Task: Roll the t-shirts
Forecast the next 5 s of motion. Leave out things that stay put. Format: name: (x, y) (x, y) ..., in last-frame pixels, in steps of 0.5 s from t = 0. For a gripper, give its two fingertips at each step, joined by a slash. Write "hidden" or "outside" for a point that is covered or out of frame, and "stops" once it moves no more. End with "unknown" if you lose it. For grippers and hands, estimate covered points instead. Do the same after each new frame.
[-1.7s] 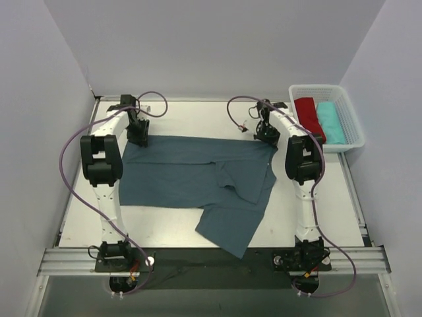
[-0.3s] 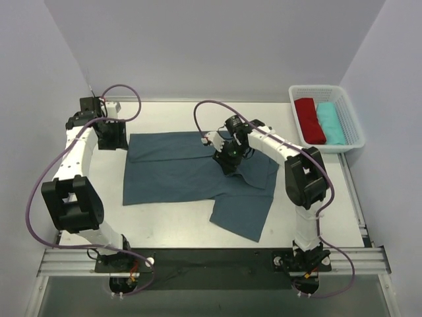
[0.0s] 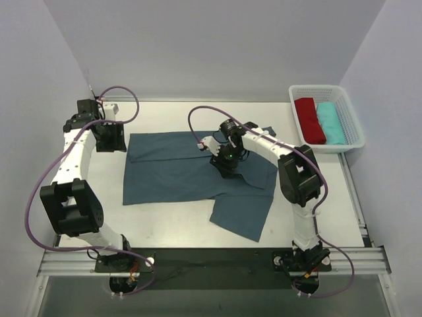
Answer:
robot's left gripper: (113, 151)/(126, 150) (112, 151)/(126, 150) (112, 151)/(126, 150) (114, 151)/(127, 150) (114, 151)/(127, 151) (116, 153)/(129, 153) (115, 162)/(128, 163) (113, 165)/(127, 166) (114, 187)/(128, 184) (118, 199)/(128, 197) (121, 203)/(128, 201)
robot's right gripper: (223, 176)/(225, 171) (226, 177)/(228, 172) (227, 174)/(227, 173) (222, 174)/(223, 173) (222, 183)/(226, 174) (261, 235)/(254, 223) (259, 245)/(253, 239) (254, 241)/(254, 241) (258, 225)/(258, 225) (262, 221)/(262, 221) (262, 221)/(262, 221)

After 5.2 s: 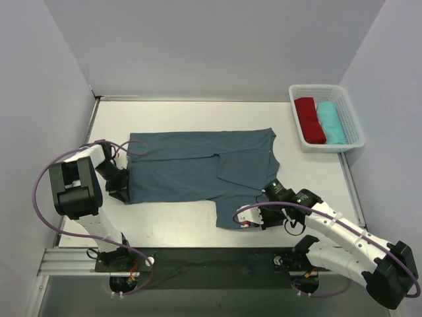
blue-grey t-shirt: (204, 173) (204, 169) (203, 161) (203, 157) (202, 155) (201, 154) (200, 153) (199, 153) stops
robot's left gripper: (125, 202)/(130, 202) (124, 190)/(124, 190) (129, 171)/(129, 171) (132, 161)/(132, 161) (129, 162)/(129, 162) (128, 158)/(128, 158) (128, 155)/(128, 155) (124, 158)/(124, 158) (113, 152)/(125, 152) (131, 158)/(140, 158) (131, 163)/(139, 163)
robot's right gripper: (262, 221)/(262, 221) (264, 199)/(264, 199) (272, 167)/(272, 167) (265, 145)/(265, 145) (264, 134)/(264, 134) (260, 134)/(260, 134) (256, 128)/(256, 128) (257, 127)/(257, 127) (250, 126)/(257, 121) (239, 145)/(241, 140) (228, 164)/(229, 157)

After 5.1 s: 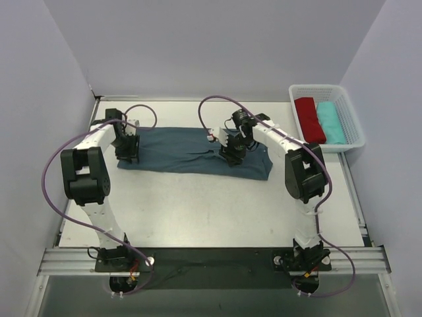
robot's left gripper: (131, 163)/(139, 163) (131, 166)/(139, 165) (130, 166)/(139, 166) (131, 166)/(139, 166) (131, 167)/(139, 167) (129, 164)/(138, 164) (129, 166)/(139, 166) (129, 168)/(139, 167) (129, 169)/(138, 169) (129, 170)/(139, 169) (122, 146)/(134, 151)
robot's right gripper: (229, 165)/(230, 158) (232, 163)/(232, 159) (233, 162)/(233, 162) (228, 144)/(228, 144) (215, 127)/(217, 122) (221, 132)/(225, 125) (218, 135)/(224, 129) (217, 141)/(221, 138) (218, 139)/(218, 139) (209, 138)/(210, 137) (221, 124)/(229, 117)

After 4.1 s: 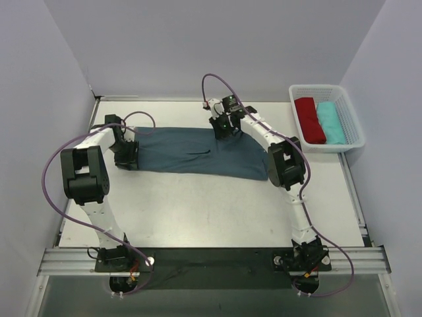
blue-grey t-shirt: (196, 152) (196, 152) (196, 152) (196, 152) (197, 156) (197, 163) (194, 171) (194, 171) (191, 172) (188, 175) (187, 176)
robot's left gripper: (129, 170)/(139, 169) (129, 169)/(139, 169) (121, 145)/(131, 153) (128, 164)/(130, 176) (124, 167)/(124, 167) (125, 193)/(125, 193) (138, 201)/(136, 207) (160, 201)/(160, 201) (163, 212)/(163, 212) (196, 198)/(196, 201) (170, 214)/(170, 217)
robot's right gripper: (216, 137)/(216, 137) (207, 138)/(212, 133) (229, 125)/(236, 119) (239, 155)/(243, 150) (242, 152)/(246, 148) (241, 157)/(241, 157) (232, 150)/(232, 149) (240, 143)/(240, 143) (231, 131)/(231, 131) (221, 118)/(221, 118) (231, 128)/(231, 128)

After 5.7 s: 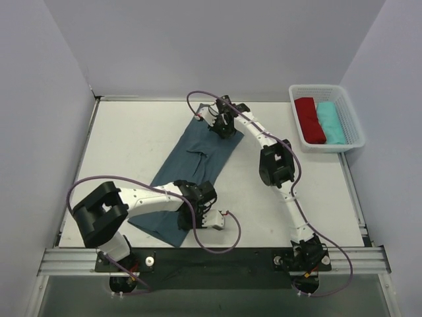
blue-grey t-shirt: (187, 176) (197, 176) (208, 175) (210, 175) (210, 175) (210, 175) (210, 175) (210, 175) (212, 177) stops
robot's left gripper: (187, 228)/(187, 230) (224, 226)/(224, 229) (230, 211)/(230, 217) (173, 157)/(188, 165) (159, 210)/(174, 206) (164, 235)/(179, 229) (171, 242)/(183, 237) (178, 241)/(181, 240) (179, 240)/(179, 240) (187, 233)/(187, 233) (189, 236)/(189, 236)
robot's right gripper: (222, 136)/(222, 136) (223, 129)/(223, 129) (228, 128)/(230, 125) (246, 142)/(261, 136) (242, 213)/(256, 218) (236, 235)/(248, 241) (232, 237)/(240, 241) (236, 238)/(236, 238) (243, 244)/(243, 244) (243, 233)/(244, 233) (246, 238)/(246, 239)

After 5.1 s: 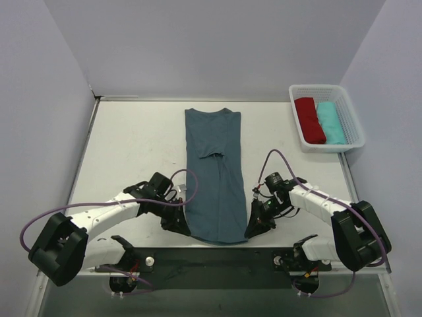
blue-grey t-shirt: (215, 177) (215, 170) (214, 166) (214, 166) (214, 166) (214, 166) (214, 166) (214, 166) (213, 169) stops
robot's left gripper: (190, 234)/(190, 234) (190, 221)/(190, 221) (186, 216)/(186, 216) (175, 197)/(186, 190) (183, 184)/(191, 201) (186, 202)/(186, 221) (193, 214)/(189, 230) (191, 215)/(189, 223) (191, 224)/(191, 224) (191, 218)/(191, 218) (191, 220)/(191, 220)
robot's right gripper: (246, 237)/(246, 237) (244, 221)/(244, 221) (242, 213)/(242, 213) (245, 193)/(249, 198) (249, 204)/(253, 194) (245, 219)/(243, 204) (243, 218)/(241, 203) (245, 222)/(243, 207) (238, 227)/(234, 213) (236, 236)/(231, 222) (228, 227)/(225, 214)

